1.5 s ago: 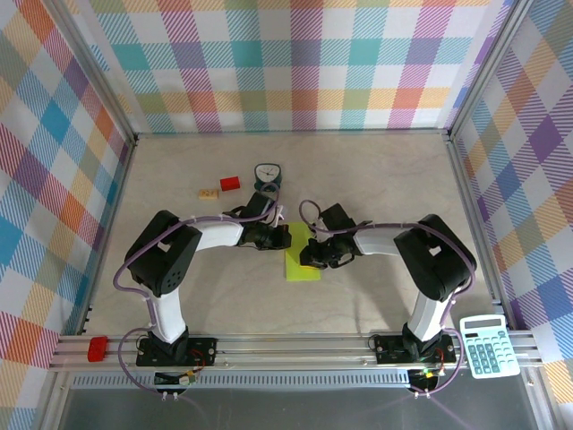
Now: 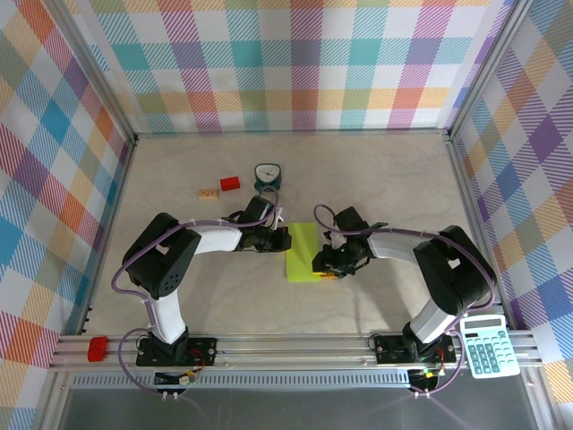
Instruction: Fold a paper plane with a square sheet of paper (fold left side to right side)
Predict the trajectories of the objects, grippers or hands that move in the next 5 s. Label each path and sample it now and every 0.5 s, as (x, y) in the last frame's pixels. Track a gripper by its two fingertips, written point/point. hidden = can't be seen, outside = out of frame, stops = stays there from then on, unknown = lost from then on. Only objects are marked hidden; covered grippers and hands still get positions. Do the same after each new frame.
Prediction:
robot's left gripper: (291, 245)/(291, 245) (291, 245)/(291, 245) (291, 245)/(291, 245) (291, 245)/(291, 245) (291, 245)/(291, 245) (286, 241)/(293, 241) (296, 250)/(310, 262) (303, 255)/(319, 271) (309, 260)/(313, 264) (311, 263)/(311, 263) (308, 258)/(308, 258)
robot's right gripper: (314, 273)/(321, 275) (313, 270)/(319, 272) (312, 266)/(318, 268) (312, 257)/(317, 259) (314, 251)/(317, 252) (315, 252)/(315, 252) (313, 245)/(313, 245) (312, 244)/(312, 244) (311, 243)/(311, 243) (311, 236)/(314, 238) (327, 217)/(330, 219)

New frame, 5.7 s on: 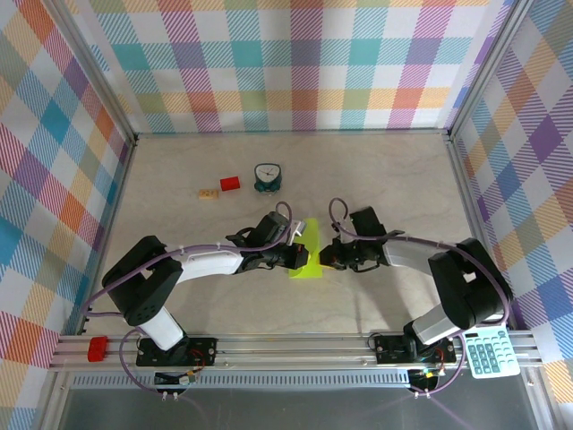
robot's left gripper: (307, 256)/(307, 257) (307, 258)/(307, 258) (304, 256)/(305, 256) (298, 258)/(298, 258) (296, 257)/(296, 257) (292, 255)/(292, 256) stops

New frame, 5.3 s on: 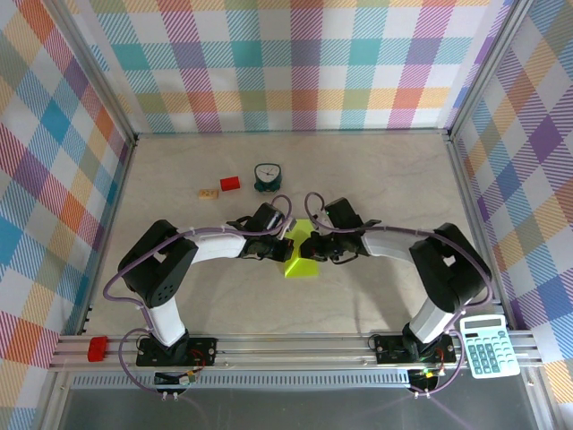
robot's left gripper: (289, 252)/(289, 252) (289, 252)/(289, 252) (289, 252)/(289, 252) (289, 252)/(289, 252) (284, 240)/(289, 241) (289, 262)/(289, 262) (296, 268)/(297, 268) stops

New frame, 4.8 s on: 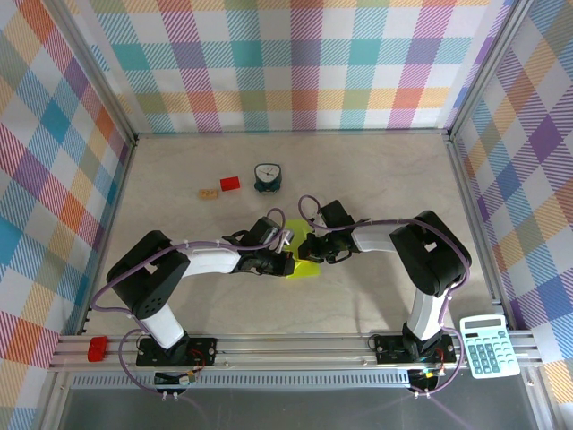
robot's right gripper: (300, 259)/(300, 259) (300, 258)/(300, 259) (296, 258)/(296, 258) (296, 262)/(296, 262) (297, 263)/(297, 263) (298, 262)/(299, 262) (309, 254)/(309, 254) (322, 244)/(322, 244) (315, 248)/(315, 248) (313, 251)/(313, 251) (303, 248)/(303, 248)

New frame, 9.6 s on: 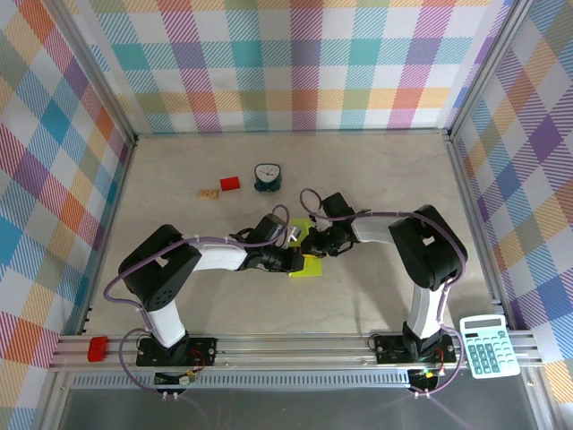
robot's left gripper: (304, 266)/(304, 266) (302, 269)/(302, 269) (298, 272)/(299, 272) (292, 276)/(292, 276) (296, 267)/(296, 267) (292, 271)/(292, 271) stops
robot's right gripper: (303, 255)/(303, 255) (303, 255)/(303, 255) (304, 255)/(304, 255) (304, 255)/(304, 255) (304, 255)/(305, 255) (304, 255)/(305, 255) (301, 255)/(301, 255) (297, 266)/(297, 266) (297, 268)/(298, 268) (299, 266)/(300, 267) (310, 256)/(310, 256)

